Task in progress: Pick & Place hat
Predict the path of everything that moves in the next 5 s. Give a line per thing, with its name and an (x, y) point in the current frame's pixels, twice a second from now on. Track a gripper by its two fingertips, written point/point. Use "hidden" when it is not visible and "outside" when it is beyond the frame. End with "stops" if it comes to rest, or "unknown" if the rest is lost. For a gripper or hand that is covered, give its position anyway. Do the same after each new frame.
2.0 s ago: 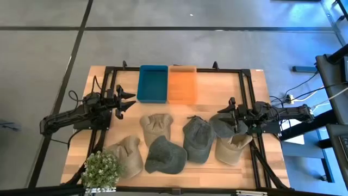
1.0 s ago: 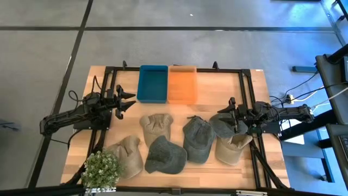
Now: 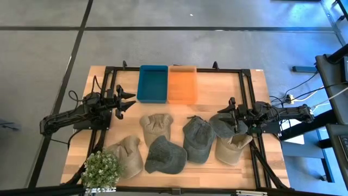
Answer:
robot's right gripper: (218, 119)/(217, 112) (218, 119)/(217, 112) (218, 119)/(217, 112) (218, 119)/(217, 112) (218, 116)/(217, 109) (218, 114)/(218, 107) (218, 114)/(218, 106) (218, 110)/(219, 103) (219, 109)/(219, 102) (213, 110)/(214, 103) (211, 108)/(212, 101)

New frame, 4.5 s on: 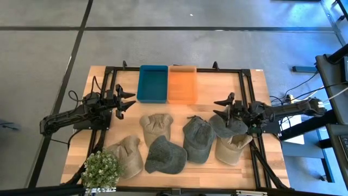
tan baseball cap: (157, 130) (157, 130) (157, 130) (157, 130) (157, 130) (157, 130) (159, 130) (165, 128) (170, 125) stops
robot's left gripper: (135, 95)/(136, 101) (135, 95)/(136, 101) (142, 97)/(142, 103) (153, 109)/(154, 114) (157, 113)/(158, 118) (157, 115)/(157, 120) (159, 117)/(159, 118) (169, 113)/(169, 114) (175, 109)/(175, 109) stops
robot's right gripper: (213, 110)/(214, 103) (211, 108)/(212, 101) (211, 103)/(214, 96) (211, 102)/(214, 95) (211, 102)/(214, 95) (211, 102)/(214, 95) (211, 103)/(213, 96) (198, 106)/(200, 98) (176, 116)/(176, 108) (174, 112)/(175, 110) (176, 110)/(176, 110)

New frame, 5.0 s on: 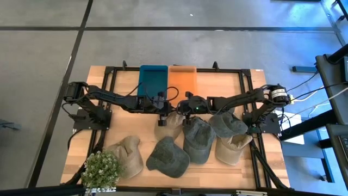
tan baseball cap: (170, 126) (177, 110) (184, 95) (184, 88) (181, 84) (179, 83) (179, 86) (180, 86) (180, 83) stops
robot's left gripper: (175, 108)/(175, 110) (171, 99)/(172, 104) (162, 92)/(163, 96) stops
robot's right gripper: (176, 110)/(176, 110) (177, 105)/(177, 105) (187, 79)/(187, 79) (186, 71)/(186, 71) (184, 72)/(184, 72) (178, 78)/(178, 78) (181, 78)/(181, 78) (183, 73)/(183, 73) (185, 67)/(186, 66) (184, 67)/(185, 64) (182, 71)/(186, 63)

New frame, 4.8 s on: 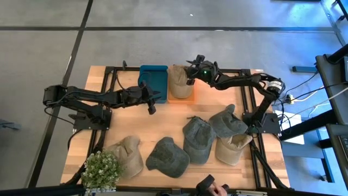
tan baseball cap: (126, 157) (126, 157) (126, 157) (126, 157) (126, 157) (126, 157) (128, 153) (137, 144) (145, 134) (160, 124) (166, 115)
robot's left gripper: (161, 93)/(162, 97) (163, 100)/(164, 104) (160, 122)/(160, 125) (137, 133)/(137, 135) (121, 140)/(122, 143) (122, 144)/(124, 146) (117, 145)/(119, 146) (125, 139)/(125, 139) (150, 116)/(150, 116) (165, 109)/(165, 109) (173, 109)/(173, 109)
robot's right gripper: (184, 68)/(187, 61) (179, 92)/(180, 83) (179, 100)/(179, 92) (179, 101)/(179, 92) (179, 101)/(179, 92) (179, 101)/(179, 92) (179, 101)/(179, 92) (179, 101)/(179, 92) (178, 107)/(177, 99) (175, 109)/(175, 102) (175, 107)/(175, 100)

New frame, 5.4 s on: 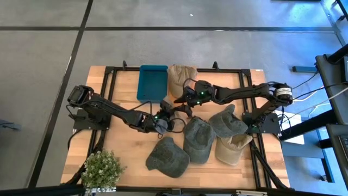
tan baseball cap: (171, 115) (171, 115) (171, 114) (178, 105) (183, 93) (181, 83) stops
robot's left gripper: (175, 110)/(175, 110) (175, 110)/(175, 110) (176, 113)/(175, 114) (169, 112)/(169, 115) (161, 95)/(161, 98) (157, 87)/(158, 90) (157, 88)/(158, 91) (157, 88)/(157, 91) (157, 88)/(157, 91) (156, 90)/(157, 92) (159, 97)/(159, 100)
robot's right gripper: (173, 109)/(174, 103) (173, 108)/(173, 105) (173, 107)/(173, 106) (177, 102)/(177, 101) (183, 91)/(183, 89) (185, 79)/(184, 78) (183, 84)/(182, 83) (178, 78)/(178, 77) (178, 76)/(177, 75) (177, 68)/(175, 61) (182, 99)/(180, 92)

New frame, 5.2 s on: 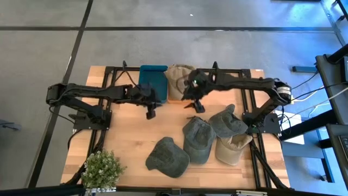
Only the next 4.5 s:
dark gray baseball cap: (167, 158) (167, 158) (167, 158) (167, 158) (167, 158) (167, 157) (165, 149) (160, 122) (153, 90) (153, 79)
robot's left gripper: (162, 103)/(162, 106) (162, 125)/(162, 127) (162, 134)/(162, 140) (157, 146)/(158, 153) (154, 147)/(156, 153) (154, 145)/(154, 149) (158, 140)/(158, 141) (157, 107)/(157, 109) (153, 79)/(153, 81) (152, 67)/(152, 68)
robot's right gripper: (185, 109)/(182, 101) (182, 106)/(181, 98) (182, 113)/(181, 105) (180, 116)/(179, 108) (179, 118)/(178, 110) (179, 118)/(178, 110) (181, 116)/(180, 108) (196, 103)/(197, 94) (199, 95)/(201, 87) (200, 90)/(203, 82)

